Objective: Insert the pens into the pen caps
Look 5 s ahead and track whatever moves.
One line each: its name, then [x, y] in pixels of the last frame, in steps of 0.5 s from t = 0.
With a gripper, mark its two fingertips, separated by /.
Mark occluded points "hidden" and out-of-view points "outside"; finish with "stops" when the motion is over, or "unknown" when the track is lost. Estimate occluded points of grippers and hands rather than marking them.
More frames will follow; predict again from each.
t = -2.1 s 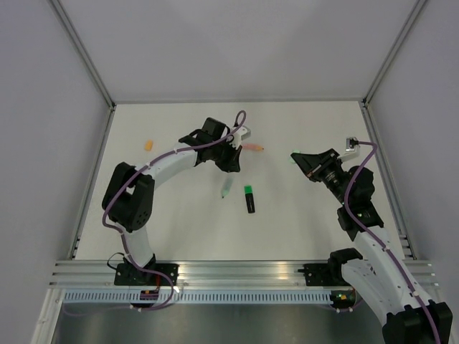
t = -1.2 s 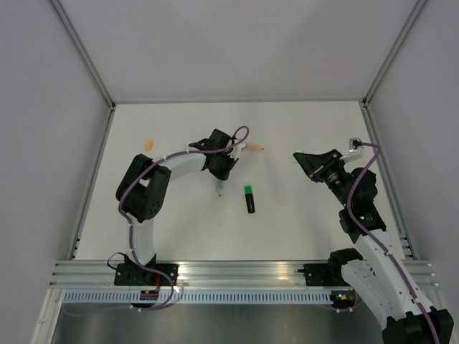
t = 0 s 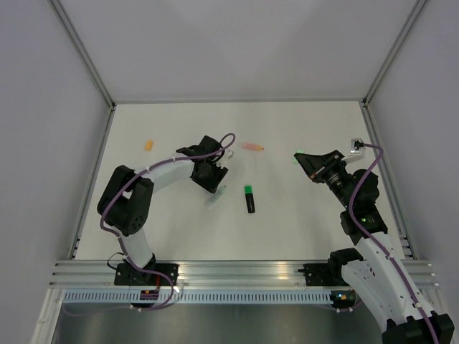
pale green highlighter pen: [215, 196] [216, 196] [217, 195] [217, 195] [216, 197] [229, 191] [234, 188] [232, 189] [231, 189] stops
pale green pen cap: [298, 156] [298, 156] [299, 156] [299, 156] [298, 156] [277, 147] [252, 150] [239, 161] [236, 166] [233, 170] [230, 174]
robot's left gripper: [206, 186]/[215, 192] [212, 190]/[221, 197] [211, 195]/[220, 201] [213, 197]/[219, 201] [214, 197]/[218, 200] [230, 192]/[233, 194] [234, 190]/[236, 194] [232, 190]/[234, 194] [232, 190]/[234, 193] [229, 189]/[232, 192] [228, 192]/[231, 195]
robot's right gripper: [298, 155]/[298, 155] [298, 155]/[298, 155] [299, 155]/[299, 155] [299, 155]/[299, 155] [298, 154]/[299, 155] [290, 145]/[291, 145] [248, 147]/[249, 147] [241, 160]/[242, 159] [236, 164]/[238, 164] [234, 168]/[236, 168] [233, 175]/[234, 174]

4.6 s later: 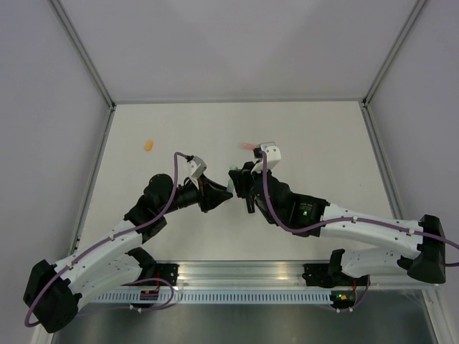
pale green highlighter pen: [229, 188] [228, 188] [226, 188] [226, 188] [226, 188] [228, 187] [228, 192] [224, 203] [223, 209] [222, 214] [222, 217]
pale green pen cap: [232, 173] [230, 174] [228, 175] [227, 174] [227, 174] [231, 172] [229, 178] [224, 188] [222, 196] [222, 201] [223, 206]
robot's left gripper: [229, 189]/[232, 193] [228, 194]/[230, 197] [226, 189]/[228, 193] [225, 189]/[228, 192] [225, 189]/[227, 192] [224, 188]/[228, 195] [230, 196]/[231, 210] [233, 206]/[231, 213] [232, 211]/[231, 214] [231, 215]/[230, 218] [230, 218]/[229, 221]
robot's right gripper: [234, 171]/[235, 170] [232, 177]/[233, 176] [224, 184]/[233, 183] [224, 184]/[232, 183] [224, 182]/[227, 182] [223, 182]/[226, 182] [229, 186]/[231, 185] [221, 198]/[223, 196] [221, 202]/[222, 199] [215, 209]/[228, 192] [210, 197]/[224, 180]

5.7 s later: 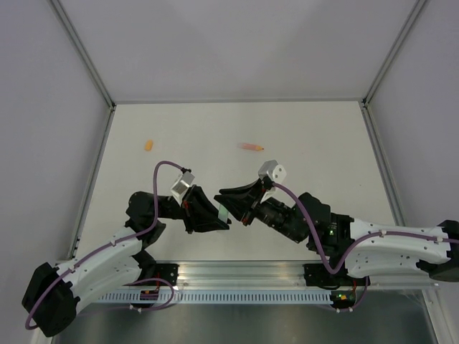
pale green highlighter pen: [222, 221] [223, 221] [226, 216] [235, 195] [234, 187] [238, 193] [240, 197] stops
pale green pen cap: [223, 212] [226, 211] [231, 206] [239, 182] [234, 176] [237, 182] [240, 187] stops
robot's left gripper: [231, 221]/[230, 224] [235, 219]/[234, 222] [234, 218]/[233, 220] [242, 197]/[243, 198] [234, 190]/[237, 190] [229, 194]/[236, 191] [205, 151]/[214, 147] [202, 135]/[212, 137] [214, 148]/[225, 149] [205, 178]/[214, 176] [199, 180]/[208, 178]
robot's right gripper: [216, 194]/[218, 192] [220, 192]/[222, 189] [225, 192]/[227, 190] [258, 143]/[279, 140] [281, 176]/[299, 171] [273, 178]/[292, 173] [259, 187]/[277, 179] [268, 186]/[286, 177] [269, 172]/[289, 171] [257, 105]/[269, 118] [253, 136]/[259, 145]

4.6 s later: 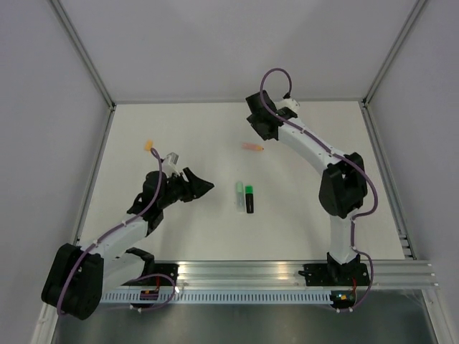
orange highlighter pen: [251, 147] [251, 147] [251, 147] [252, 146] [252, 147] [257, 149] [270, 155] [285, 163] [286, 165] [283, 164] [282, 162]
robot's left gripper: [204, 186]/[213, 184] [198, 179]/[207, 178] [199, 180]/[207, 178] [198, 179]/[207, 177] [198, 178]/[206, 177] [197, 178]/[206, 176] [197, 178]/[206, 176] [197, 178]/[206, 176] [197, 178]/[206, 176] [197, 178]/[205, 176] [195, 170]/[205, 164]
robot's right gripper: [256, 120]/[264, 130] [251, 135]/[256, 143] [248, 141]/[253, 150] [250, 138]/[253, 149] [256, 142]/[258, 150] [262, 147]/[264, 151] [281, 151]/[285, 154] [288, 161]/[298, 164] [281, 165]/[290, 167] [282, 166]/[287, 167] [281, 162]/[286, 163]

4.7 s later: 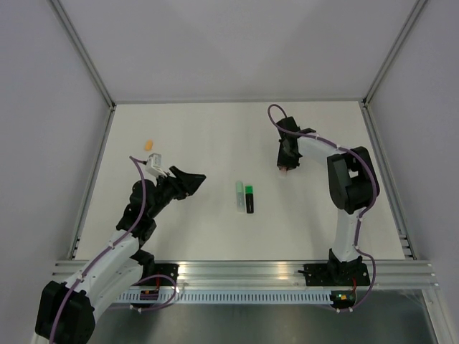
orange highlighter pen: [283, 166] [281, 160] [276, 163] [272, 170] [272, 170] [273, 170] [273, 170] [273, 169] [275, 168] stops
orange pen cap: [148, 145] hidden [148, 145] [148, 145] [148, 145] [150, 146] [167, 152] [204, 180] [194, 194] [193, 191] [192, 187]
robot's left gripper: [195, 178]/[204, 175] [180, 162]/[188, 151] [142, 131]/[151, 119] [143, 145]/[155, 141] [143, 144]/[154, 145] [145, 147]/[153, 147] [172, 156]/[176, 158] [201, 181]/[202, 185] [192, 191]/[193, 195] [190, 177]/[194, 186] [186, 141]/[205, 154]
robot's right gripper: [282, 168]/[287, 169] [281, 155]/[285, 156] [273, 173]/[277, 173] [270, 176]/[273, 175] [270, 177]/[272, 176] [270, 177]/[273, 176] [270, 176]/[273, 175] [270, 175]/[273, 174] [272, 175]/[275, 174] stops

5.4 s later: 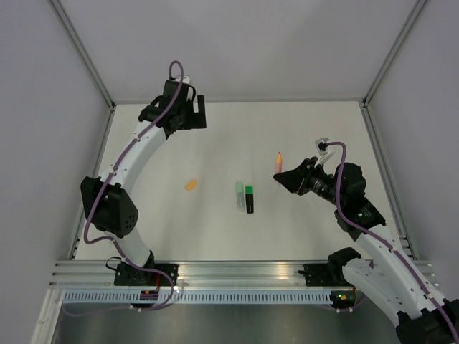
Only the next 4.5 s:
robot's left gripper: [179, 124]/[202, 123] [191, 176]/[197, 158] [195, 193]/[195, 177] [190, 195]/[189, 180] [190, 193]/[189, 181] [190, 189]/[190, 184] [189, 187]/[188, 177] stops

